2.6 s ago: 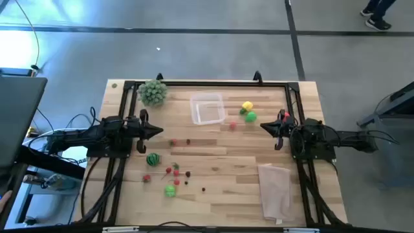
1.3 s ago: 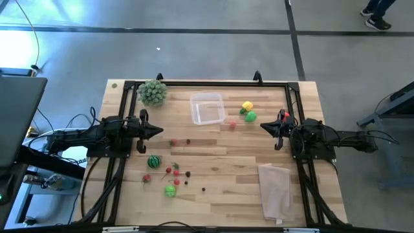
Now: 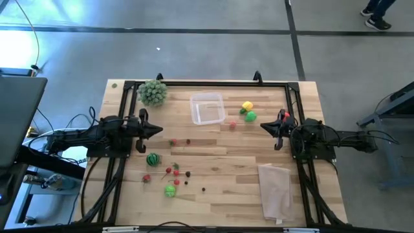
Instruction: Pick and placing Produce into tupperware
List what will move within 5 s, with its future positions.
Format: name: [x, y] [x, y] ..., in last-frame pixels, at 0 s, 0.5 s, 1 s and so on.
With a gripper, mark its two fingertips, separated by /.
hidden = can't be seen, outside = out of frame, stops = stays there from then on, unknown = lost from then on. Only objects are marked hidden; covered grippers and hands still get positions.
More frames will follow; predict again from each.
clear plastic tupperware: [208, 109] [208, 109] [208, 109] [208, 109] [208, 109] [209, 112] [210, 118] [210, 130] [210, 142] stops
robot's left gripper: [163, 130]/[163, 130] [159, 119]/[159, 119] [154, 111]/[154, 111] [178, 108]/[178, 108] [203, 104]/[203, 104] [209, 113]/[209, 113] [212, 130]/[212, 130] [212, 144]/[212, 144] [211, 156]/[211, 156] [215, 147]/[215, 147] [198, 126]/[198, 126]
robot's right gripper: [260, 125]/[260, 125] [261, 121]/[261, 121] [264, 113]/[264, 113] [266, 111]/[266, 111] [267, 105]/[267, 105] [263, 109]/[263, 109] [261, 112]/[261, 112] [260, 114]/[260, 114] stops

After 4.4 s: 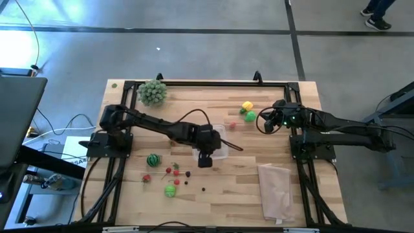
robot's left gripper: [215, 150]/[215, 150] [202, 129]/[202, 129] [182, 117]/[182, 117] [177, 128]/[177, 128] stops
robot's right gripper: [259, 115]/[259, 115] [259, 115]/[259, 115] [259, 115]/[259, 115] [259, 114]/[259, 114] [263, 105]/[263, 105] [274, 101]/[274, 101] [278, 110]/[278, 110] [280, 117]/[285, 117] [279, 119]/[286, 119] [278, 116]/[288, 117] [277, 116]/[287, 117]

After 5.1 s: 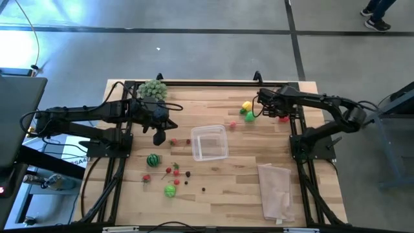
green toy lime: [250, 116] [250, 116] [243, 119] [238, 127] [241, 133] [248, 135] [246, 135] [242, 133] [244, 134] stops
robot's right gripper: [277, 116]/[288, 117] [278, 119]/[288, 120] [277, 118]/[287, 121] [279, 115]/[289, 118] [271, 112]/[280, 115] [269, 112]/[278, 114] [272, 109]/[281, 112] stops

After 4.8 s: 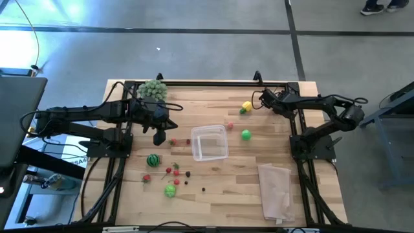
red toy apple: hidden hidden hidden hidden hidden hidden hidden [220, 108] [210, 131] [209, 139] [210, 141]
robot's right gripper: [272, 106]/[283, 111] [271, 106]/[282, 112] [272, 106]/[282, 111] [273, 106]/[281, 110] [271, 106]/[280, 109] [261, 101]/[270, 102] [240, 93]/[249, 89] [214, 112]/[220, 103] [207, 139]/[209, 129] [208, 147]/[210, 138] [210, 147]/[211, 138]

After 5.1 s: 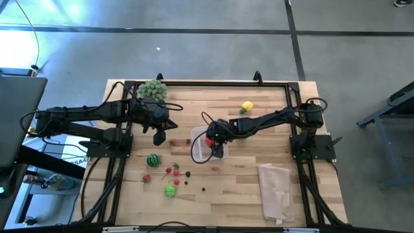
robot's right gripper: [210, 147]/[211, 138] [208, 148]/[210, 137] [203, 140]/[206, 129] [226, 106]/[236, 98] [236, 99]/[247, 97] [237, 102]/[246, 97] [243, 102]/[253, 101] [243, 100]/[253, 103] [243, 103]/[253, 107] [242, 105]/[252, 109] [241, 106]/[251, 111]

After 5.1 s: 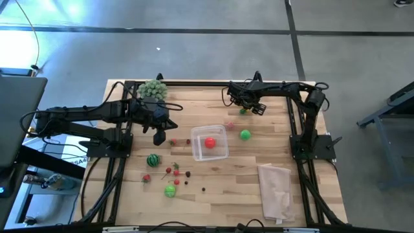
yellow toy pineapple: [246, 107] [246, 107] [246, 107] [246, 107] [246, 107] [245, 107] hidden [217, 132] [208, 143] [208, 150] [212, 150]
robot's right gripper: [242, 106]/[251, 110] [242, 105]/[251, 109] [242, 105]/[249, 108] [239, 106]/[246, 106] [236, 109]/[242, 105] [235, 107]/[240, 103] [227, 109]/[231, 103] [215, 134]/[217, 126] [207, 149]/[207, 141] [206, 154]/[206, 146] [212, 155]/[212, 147]

